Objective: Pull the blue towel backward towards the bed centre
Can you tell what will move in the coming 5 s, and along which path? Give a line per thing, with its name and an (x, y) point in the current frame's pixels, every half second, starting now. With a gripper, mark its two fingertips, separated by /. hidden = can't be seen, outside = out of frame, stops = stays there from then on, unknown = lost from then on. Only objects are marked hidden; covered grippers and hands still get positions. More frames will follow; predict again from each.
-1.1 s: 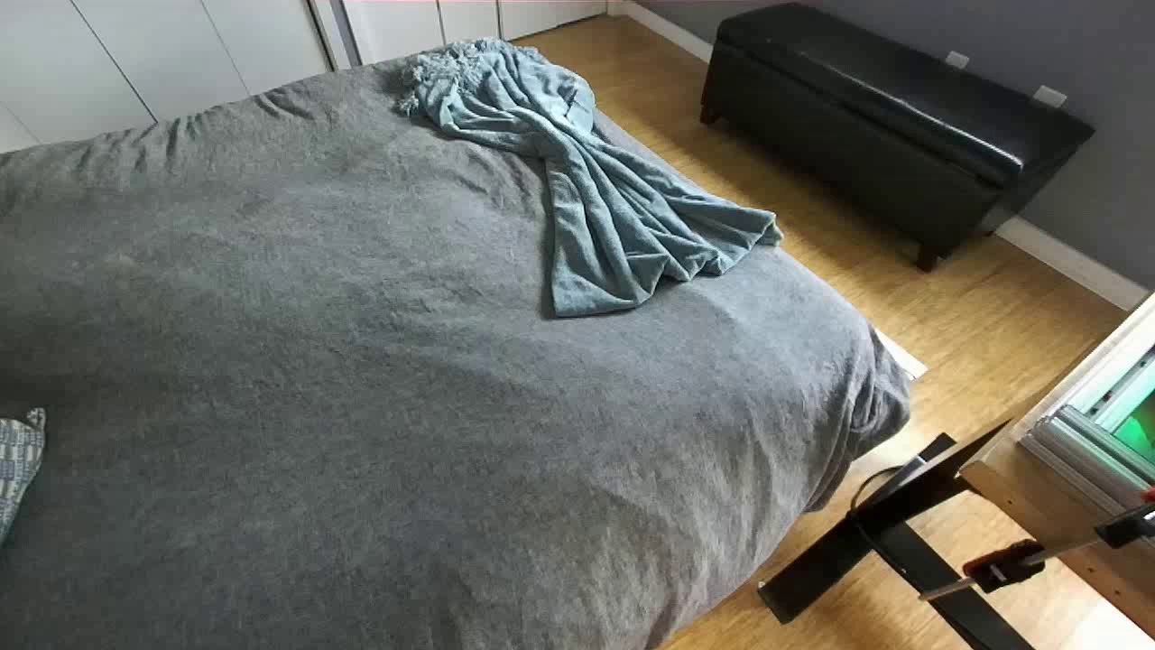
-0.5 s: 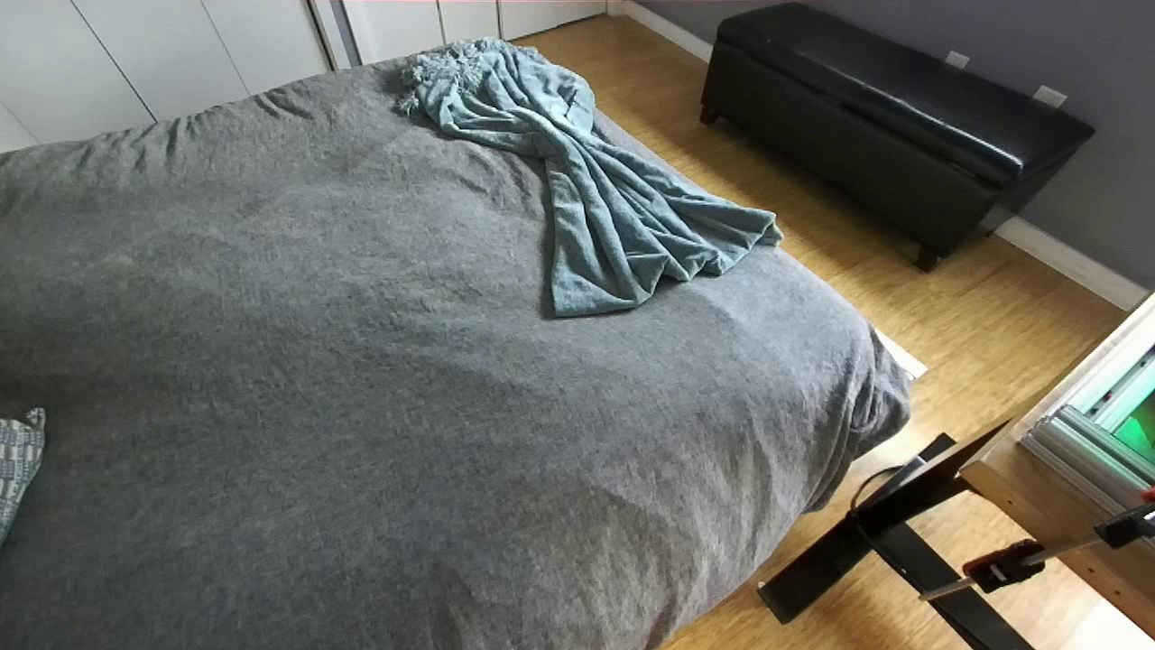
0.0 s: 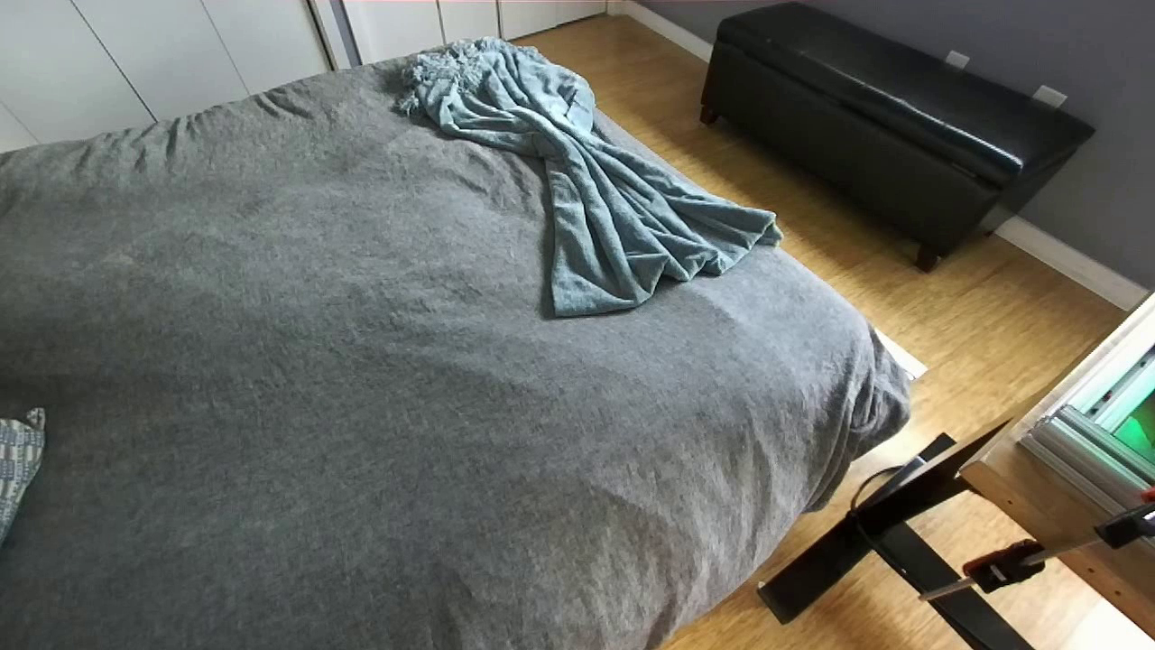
gripper: outside (998, 27)/(995, 37) (864, 91)/(848, 109) (814, 110)/(796, 127) (808, 110)/(790, 127) (787, 139)/(767, 157) (765, 165)/(746, 183) (757, 190)/(739, 208) (750, 204)/(736, 219) (750, 214)/(745, 219) (749, 214)/(748, 215)

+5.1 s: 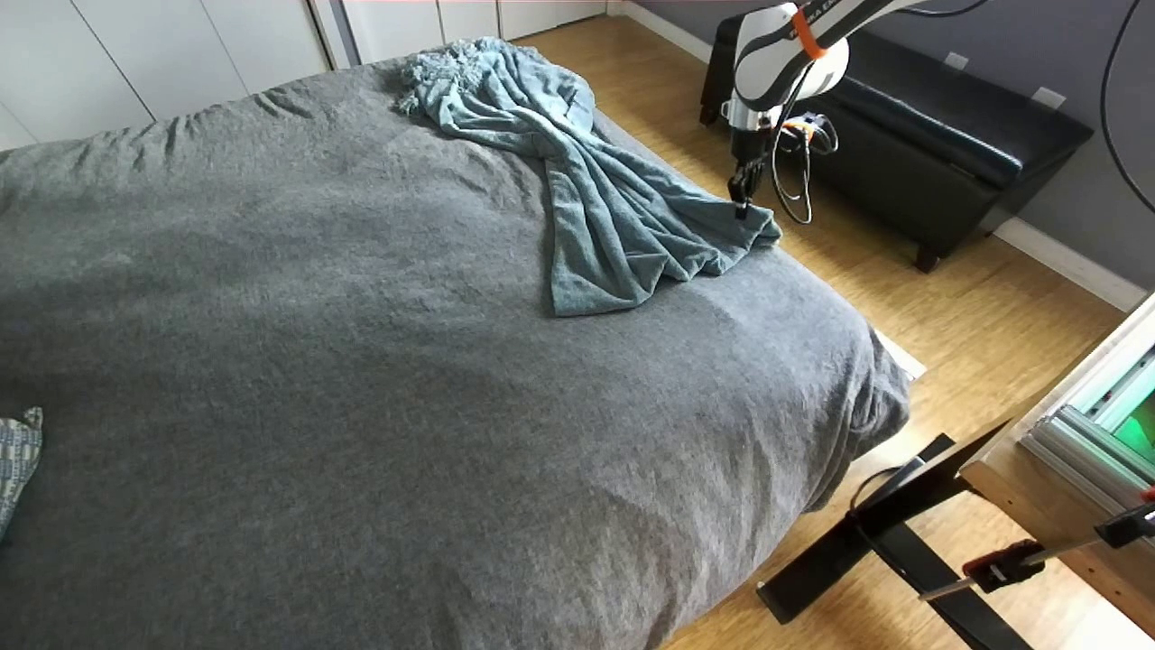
blue towel: (583, 177) (584, 177) (585, 177) (587, 177) (580, 177) (574, 179) (575, 185) (579, 191) (571, 192) (546, 202) (527, 222)
gripper: (746, 213)/(745, 214) (720, 205)/(719, 206) (728, 215)/(728, 217) (738, 215)/(738, 217) (706, 226)/(707, 229) (666, 277)/(669, 280) (675, 328)/(680, 331) (678, 331)/(683, 333) (656, 321)/(661, 323) (544, 308)/(549, 310) (460, 358)/(467, 359)

